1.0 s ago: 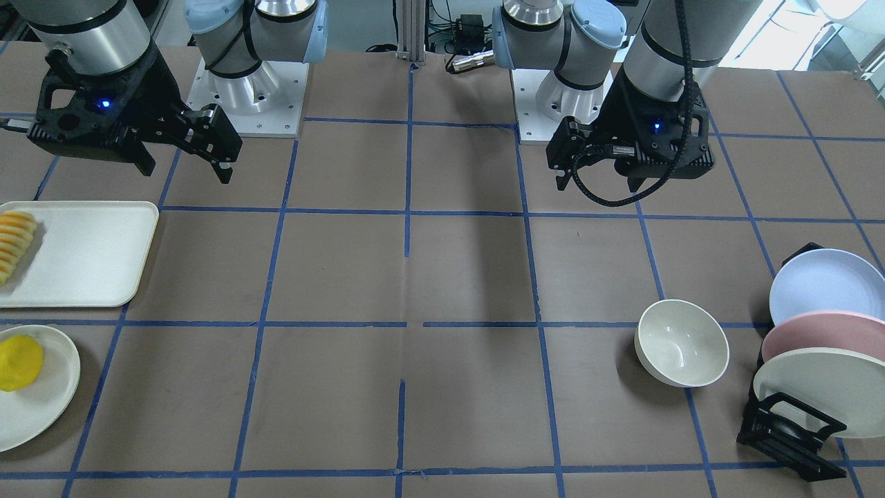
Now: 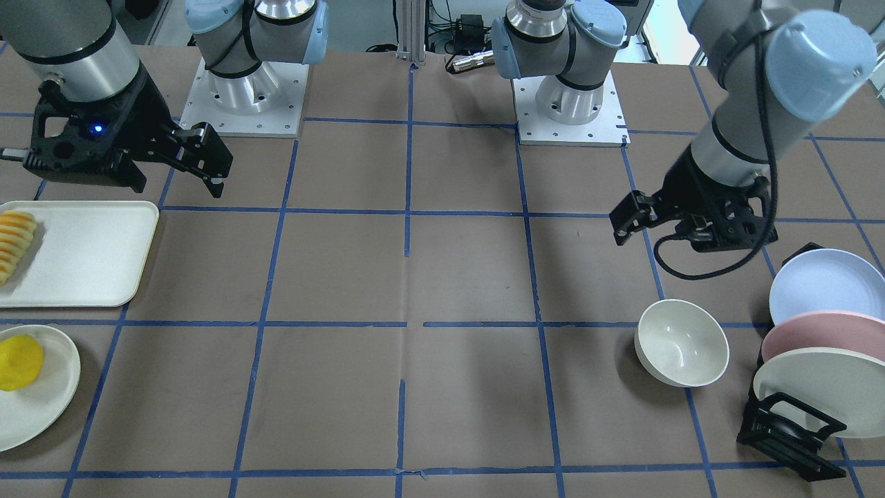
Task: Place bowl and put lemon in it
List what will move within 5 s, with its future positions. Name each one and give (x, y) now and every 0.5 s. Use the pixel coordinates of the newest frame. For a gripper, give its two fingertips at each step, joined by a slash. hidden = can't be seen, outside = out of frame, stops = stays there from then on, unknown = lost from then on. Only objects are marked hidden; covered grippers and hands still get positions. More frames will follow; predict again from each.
white bowl: (682, 343) (682, 343) (682, 343) (679, 343) (674, 343) (658, 332) (578, 326) (479, 322) (434, 317) (415, 315) (415, 315)
yellow lemon: (17, 362) (17, 362) (17, 362) (17, 362) (17, 362) (17, 362) (10, 357) (3, 350) (48, 325) (121, 307) (201, 300)
robot's left gripper: (673, 231)/(616, 236) (720, 293)/(671, 297) (732, 324)/(682, 322) (728, 335)/(692, 333) (714, 340)/(701, 339) (703, 334)/(703, 334) (601, 320)/(601, 320) (494, 317)/(494, 317) (458, 308)/(458, 308) (476, 312)/(450, 316) (583, 300)/(526, 304)
robot's right gripper: (217, 197)/(146, 193) (115, 255)/(43, 247) (48, 318)/outside (31, 351)/outside (33, 361)/outside (36, 363)/outside (31, 367)/outside (12, 351)/outside (49, 331)/(5, 330) (147, 312)/(102, 310) (234, 300)/(190, 298)

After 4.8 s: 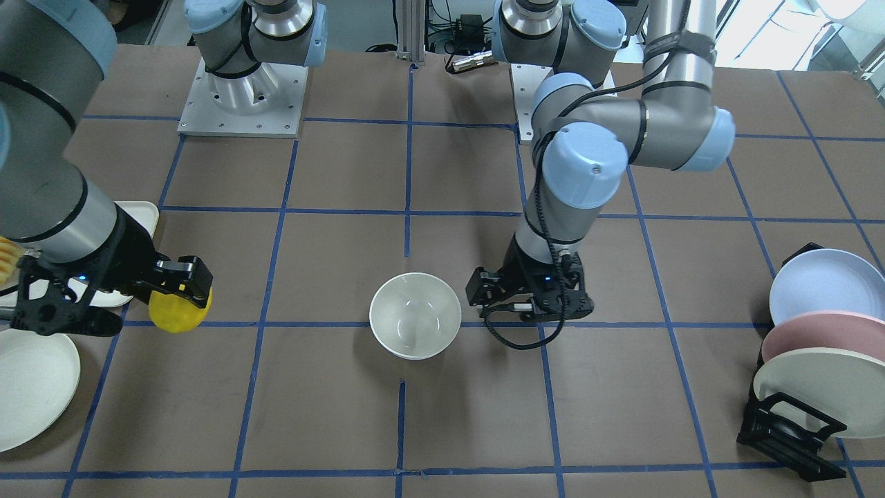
yellow lemon: (180, 303) (237, 296) (298, 299) (342, 307) (370, 315) (397, 324) (411, 327) stops
robot's left gripper: (533, 310)/(482, 315) (652, 268)/(588, 270) (652, 220)/(586, 221) (642, 204)/(577, 204) stops
robot's right gripper: (204, 305)/(159, 302) (282, 293)/(238, 289) (348, 299)/(306, 296) (398, 311)/(359, 307) (421, 321)/(384, 318) (431, 330)/(395, 327) (432, 328)/(397, 325) (431, 326)/(393, 322) (421, 313)/(366, 307) (319, 290)/(258, 281) (237, 274)/(173, 264)

